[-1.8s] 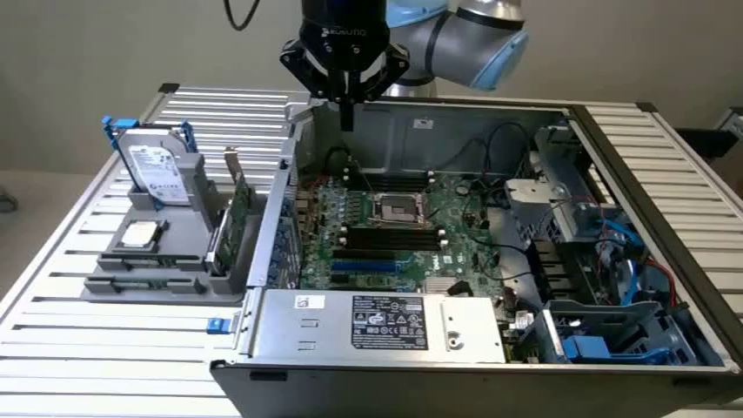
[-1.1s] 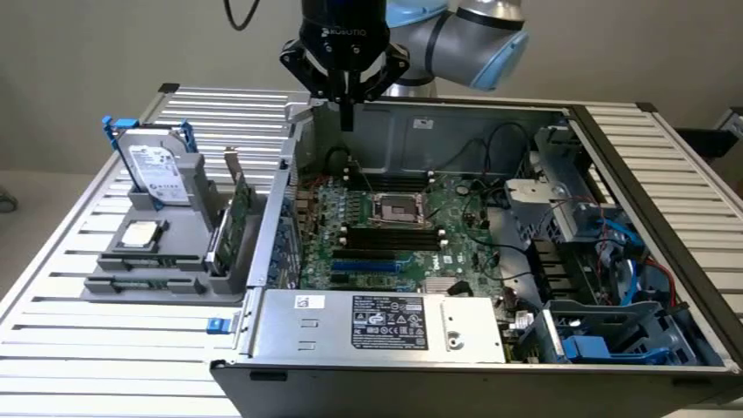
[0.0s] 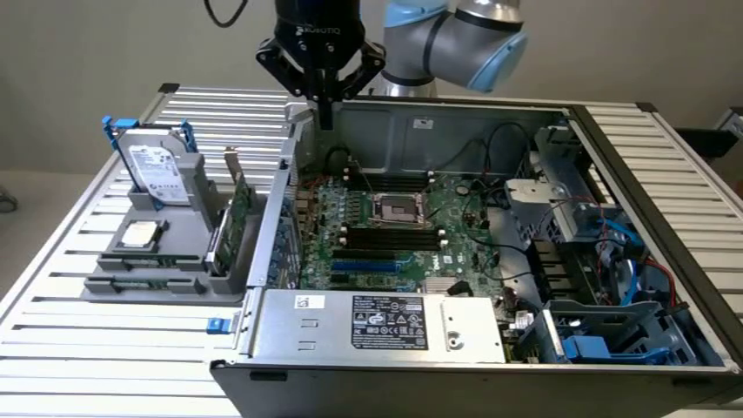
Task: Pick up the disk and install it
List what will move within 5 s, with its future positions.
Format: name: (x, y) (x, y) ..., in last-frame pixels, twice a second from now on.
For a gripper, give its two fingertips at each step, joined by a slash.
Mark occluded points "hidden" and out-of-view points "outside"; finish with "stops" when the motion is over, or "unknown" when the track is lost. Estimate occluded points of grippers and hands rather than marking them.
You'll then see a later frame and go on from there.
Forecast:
gripper: (328, 126)/(327, 126) (308, 123)/(308, 123) (290, 119)/(290, 119) (272, 116)/(271, 116) (254, 114)/(254, 114) (237, 111)/(237, 111) (221, 108)/(220, 108) (205, 106)/(204, 106) (189, 104)/(188, 104) (173, 102)/(173, 102) (157, 101)/(157, 101)

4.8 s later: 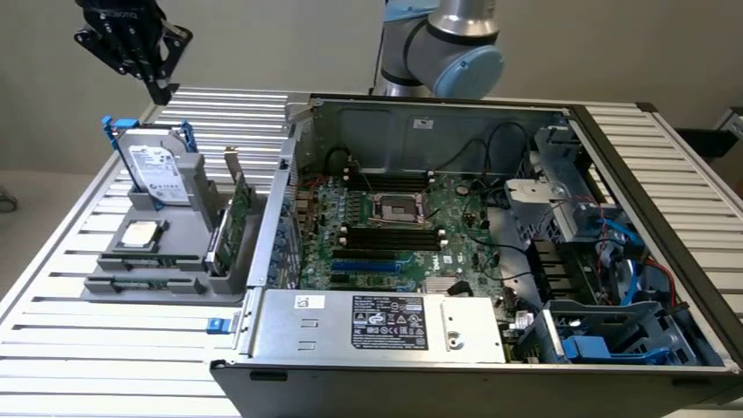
gripper: (164, 101)/(163, 101) (148, 100)/(147, 100) (131, 99)/(130, 99) (118, 98)/(118, 98) stops

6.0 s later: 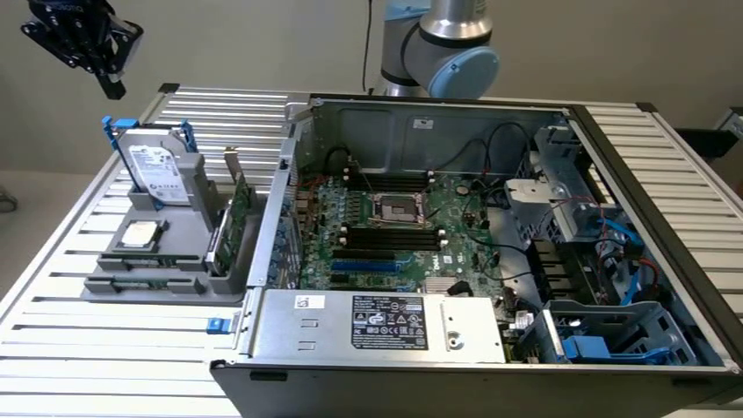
gripper: (118, 96)/(117, 96) (123, 96)/(113, 95) (130, 96)/(105, 94) (132, 96)/(103, 93) (134, 96)/(99, 92) (136, 94)/(96, 92) (136, 93)/(94, 93) (136, 93)/(93, 94) stops

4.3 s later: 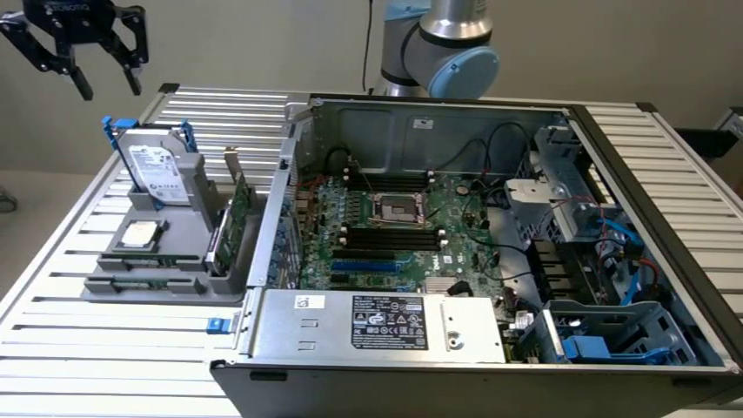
gripper: (136, 92)/(91, 97) (136, 92)/(91, 98) (135, 92)/(91, 101) (135, 93)/(92, 103) (135, 93)/(93, 106) (134, 94)/(93, 108) (134, 94)/(94, 110) (133, 95)/(96, 112) (132, 96)/(98, 114) (132, 97)/(100, 117) (131, 98)/(102, 119)

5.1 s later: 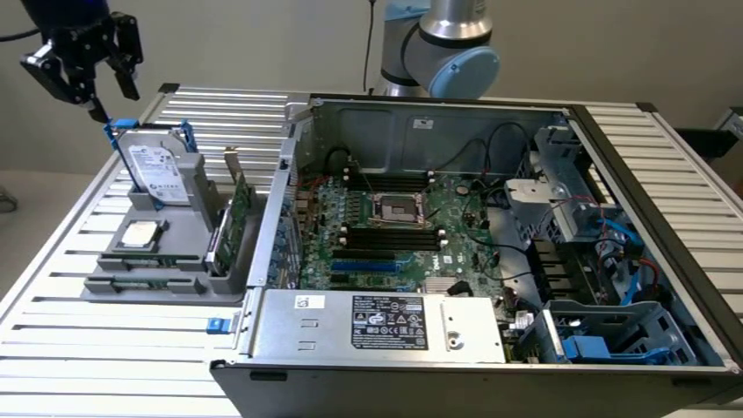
gripper: (131, 99)/(103, 120) (130, 100)/(105, 122) (129, 103)/(108, 125) (128, 105)/(111, 129) (128, 108)/(114, 132) (130, 108)/(117, 133) (132, 112)/(120, 137) (134, 117)/(122, 142) (136, 122)/(125, 147) (138, 127)/(127, 151) (139, 130)/(128, 154)

